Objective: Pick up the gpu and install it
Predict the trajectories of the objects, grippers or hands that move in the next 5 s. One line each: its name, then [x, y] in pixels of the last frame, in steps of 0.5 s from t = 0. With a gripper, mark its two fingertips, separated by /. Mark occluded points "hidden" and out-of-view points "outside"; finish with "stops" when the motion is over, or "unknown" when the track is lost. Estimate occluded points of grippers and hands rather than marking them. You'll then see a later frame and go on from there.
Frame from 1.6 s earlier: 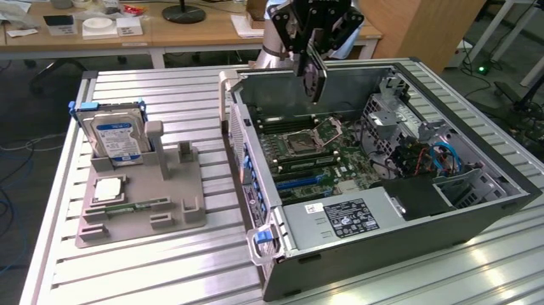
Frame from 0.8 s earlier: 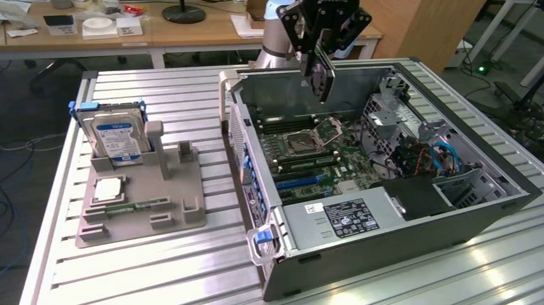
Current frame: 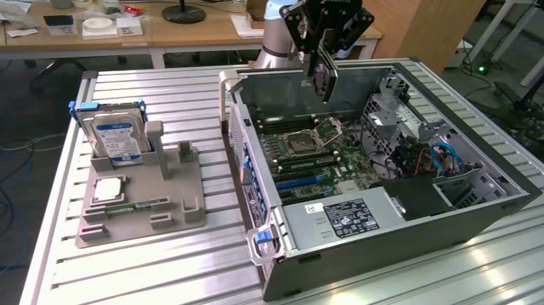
graphics card: [321, 67] [325, 67] [328, 67] [331, 67] [333, 66] [335, 66] stops
gripper: [318, 73]/[308, 73] [323, 73]/[312, 73] [325, 72]/[315, 73] [328, 72]/[318, 73] [331, 72]/[320, 73] [334, 72]/[323, 73] stops

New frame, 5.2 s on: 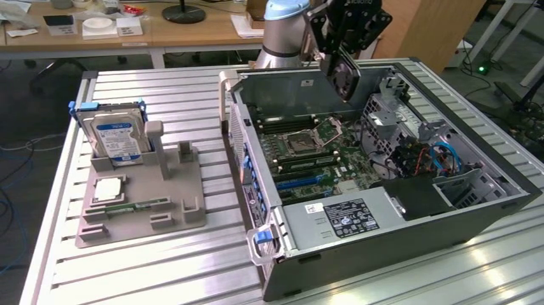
graphics card: [337, 65] [336, 65] [334, 65] [333, 65] [332, 65] [331, 65] [329, 64] [328, 64] stops

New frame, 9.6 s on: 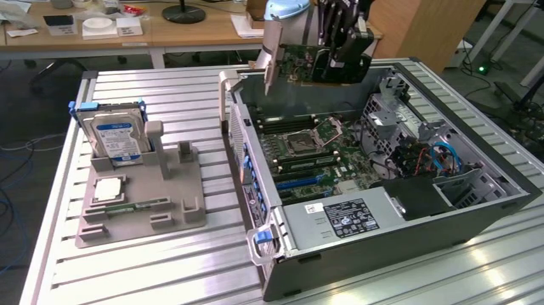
graphics card: [320, 64] [321, 66] [322, 67] [322, 69] [323, 70] [323, 73] [323, 75] [323, 77] [323, 78] [323, 81] [322, 84]
gripper: [324, 72]/[327, 78] [324, 72]/[328, 79] [323, 73]/[328, 79] [324, 74]/[330, 80] [327, 75]/[333, 82] [327, 78]/[333, 84] [327, 81]/[332, 87] [327, 83]/[331, 89] [327, 85]/[331, 91] [326, 88]/[331, 94] [325, 90]/[330, 97]

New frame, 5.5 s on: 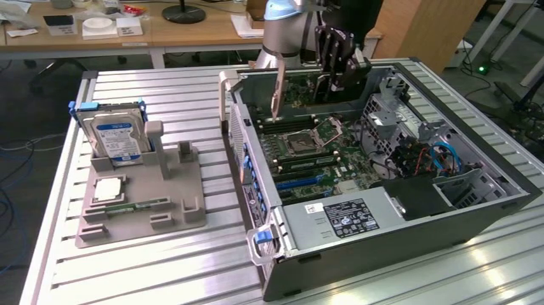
graphics card: [321, 87] [321, 90] [320, 95] [318, 105] [317, 110] [316, 114] [315, 117] [316, 123] [316, 127] [315, 131] [314, 136]
gripper: [325, 93]/[329, 100] [324, 96]/[328, 102] [324, 98]/[329, 104] [324, 106]/[328, 112] [322, 113]/[326, 119] [323, 117]/[326, 123] [322, 121]/[325, 127] [323, 127]/[326, 134] [321, 129]/[325, 136] [320, 133]/[324, 140] [321, 138]/[324, 145]

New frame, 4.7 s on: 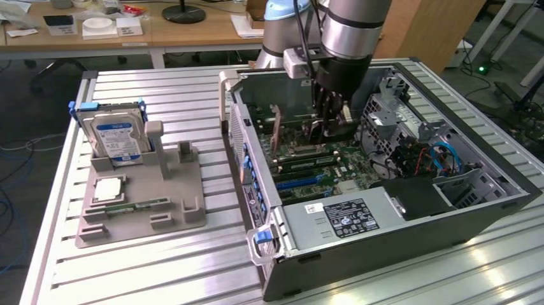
graphics card: [314, 133] [313, 137] [312, 142] [310, 147] [309, 152] [307, 157] [304, 160] [302, 164] [299, 167] stops
gripper: [320, 135]/[323, 142] [321, 140]/[325, 147] [318, 143]/[321, 150] [317, 148]/[320, 156] [314, 153]/[317, 160] [313, 158]/[317, 166] [313, 162]/[316, 170] [311, 165]/[314, 172] [308, 168]/[311, 176] stops

